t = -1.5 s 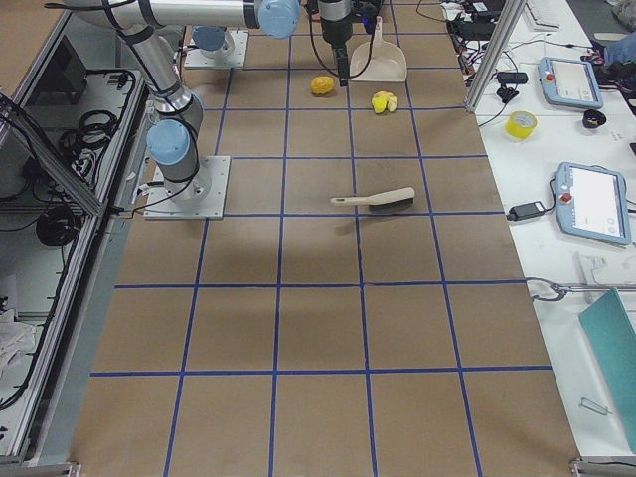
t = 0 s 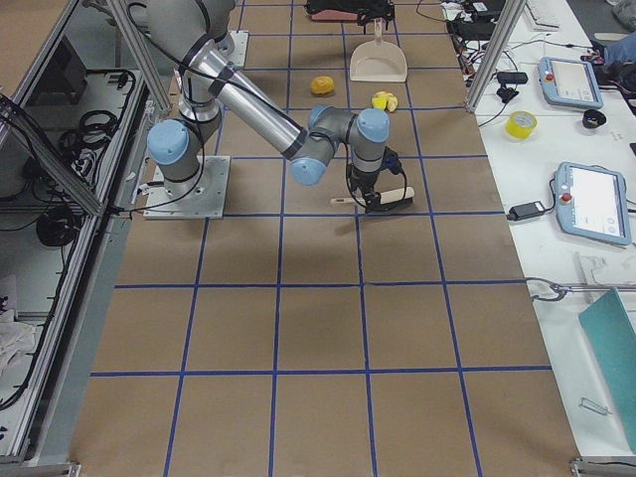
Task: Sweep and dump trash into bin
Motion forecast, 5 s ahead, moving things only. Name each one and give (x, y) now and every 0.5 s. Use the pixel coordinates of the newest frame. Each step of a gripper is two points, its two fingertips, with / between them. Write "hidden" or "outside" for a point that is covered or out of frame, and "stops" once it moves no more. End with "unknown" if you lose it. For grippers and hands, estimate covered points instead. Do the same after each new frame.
beige hand brush with black bristles: (380, 200) (380, 200) (376, 195) (377, 192) (377, 190) (371, 193) (369, 193) (372, 174) (375, 152) (379, 132) (382, 115)
robot's left gripper: (385, 32)/(365, 35) (386, 40)/(367, 43) (383, 48)/(364, 50) (384, 51)/(366, 52) (377, 53)/(373, 54) stops
robot's right gripper: (354, 192)/(367, 212) (344, 196)/(356, 216) (344, 207)/(347, 212) (347, 199)/(348, 201) (345, 195)/(349, 204) (343, 194)/(349, 207) (341, 198)/(344, 205) (345, 192)/(348, 198) (349, 152)/(350, 158) (353, 123)/(354, 128) (356, 111)/(356, 116)

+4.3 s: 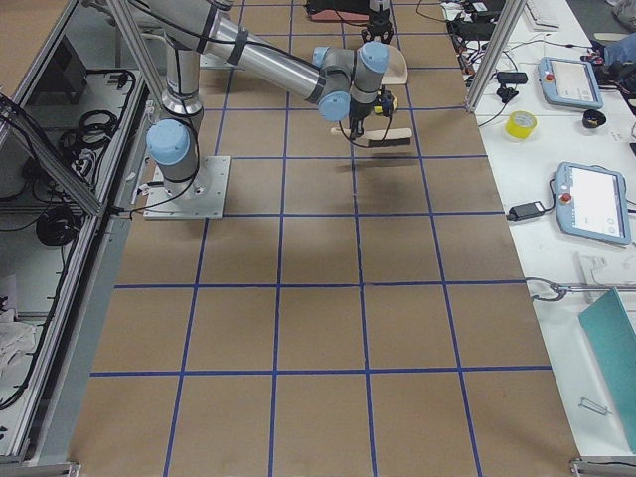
beige hand brush with black bristles: (378, 137) (381, 120) (383, 104) (380, 89) (378, 74) (377, 73) (377, 76) (353, 82) (325, 88) (309, 90) (309, 84)
beige dustpan: (379, 60) (379, 60) (379, 60) (379, 60) (379, 61) (378, 61) (378, 61) (363, 61) (345, 61) (336, 62) (335, 62)
yellow sponge piece: (379, 103) (379, 102) (379, 101) hidden hidden hidden (376, 68) (361, 68) (344, 69) (335, 70) (334, 69)
tan croissant-shaped piece: (390, 100) (390, 100) (390, 99) hidden hidden hidden (395, 68) (379, 69) (361, 71) (351, 72) (350, 71)
robot's left gripper: (377, 54)/(375, 54) (377, 53)/(375, 54) (377, 52)/(375, 52) (376, 54)/(374, 54) (376, 54)/(374, 54) (376, 53)/(374, 53) (376, 51)/(374, 51) (364, 49)/(362, 49) (344, 52)/(342, 52) (335, 54)/(333, 54) (335, 54)/(333, 54)
robot's right gripper: (352, 129)/(352, 135) (355, 114)/(355, 119) (358, 103)/(359, 108) (357, 86)/(357, 91) (353, 70)/(353, 74) (352, 62)/(351, 66) (353, 70)/(353, 75) (324, 88)/(324, 93) (296, 88)/(296, 92) (284, 88)/(283, 93) (283, 79)/(282, 84)

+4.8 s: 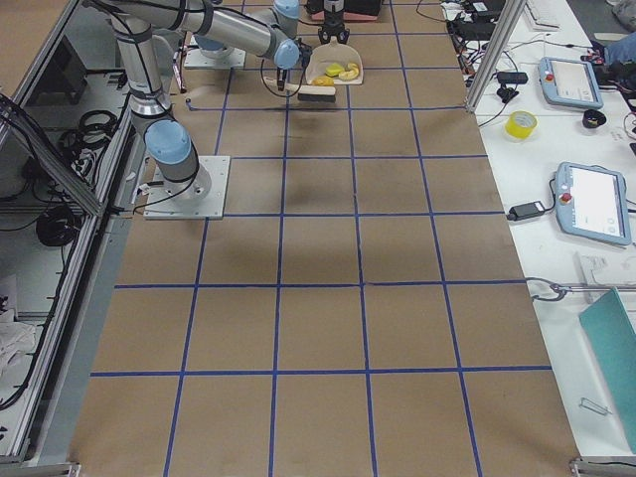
beige hand brush with black bristles: (306, 90) (312, 77) (318, 63) (325, 62) (338, 76) (363, 107) (388, 138) (393, 159) (393, 178) (392, 193) (391, 196)
orange-yellow oval lump: (322, 83) (324, 76) (326, 69) (330, 64) (333, 62) hidden hidden hidden hidden hidden hidden
yellow sponge piece: (334, 70) (335, 69) (336, 68) (341, 61) (346, 56) hidden hidden hidden hidden hidden hidden
robot's left gripper: (335, 54)/(332, 54) (335, 54)/(333, 53) (335, 53)/(333, 53) (337, 52)/(335, 52) (346, 38)/(344, 38) (357, 8)/(355, 9) outside outside outside outside outside
robot's right gripper: (282, 86)/(281, 91) (287, 72)/(285, 77) (295, 53)/(293, 58) (299, 57)/(298, 61) (313, 62)/(312, 67) (344, 95)/(345, 100) (363, 142)/(363, 148) (369, 170)/(369, 176) (364, 184)/(364, 191) (361, 191)/(361, 197) (360, 193)/(360, 199)

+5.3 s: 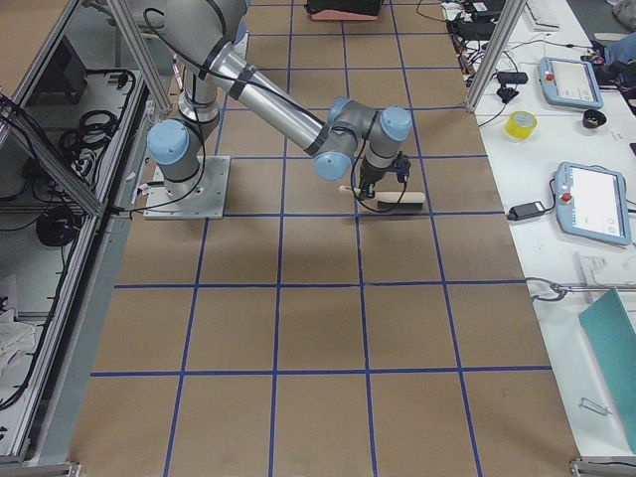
beige dustpan: hidden hidden hidden (377, 17) (379, 34) (380, 51) (381, 54) (382, 57) stops
robot's left gripper: outside outside outside (382, 15)/(380, 15) (384, 34)/(382, 34) (382, 43)/(380, 42) (382, 47)/(376, 46) (390, 42)/(371, 42) (386, 21)/(368, 25) outside outside
robot's right gripper: (359, 193)/(359, 200) (359, 191)/(360, 202) (365, 184)/(365, 198) (372, 143)/(371, 166) (369, 91)/(372, 110) (363, 74)/(368, 92) (351, 73)/(355, 90) (347, 75)/(351, 92) stops

